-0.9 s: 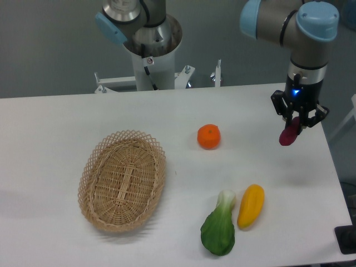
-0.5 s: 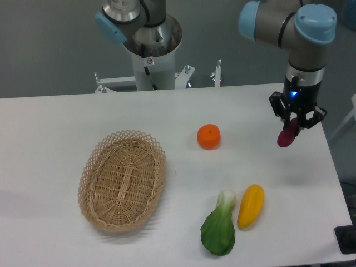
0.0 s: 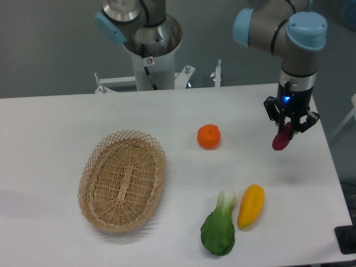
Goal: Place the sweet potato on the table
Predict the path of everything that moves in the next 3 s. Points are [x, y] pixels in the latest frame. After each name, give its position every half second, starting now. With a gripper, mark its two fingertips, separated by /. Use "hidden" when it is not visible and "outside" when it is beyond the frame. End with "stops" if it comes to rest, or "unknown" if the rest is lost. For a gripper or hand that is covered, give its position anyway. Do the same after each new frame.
purple sweet potato: [283, 136] [273, 149] [258, 165] [248, 166] stops
gripper: [292, 137]/[281, 132] [281, 149]/[271, 145] [265, 167]/[255, 163] [255, 163]/[246, 159] [252, 165]/[241, 160] [264, 166]/[238, 153] [290, 162]/[259, 152]

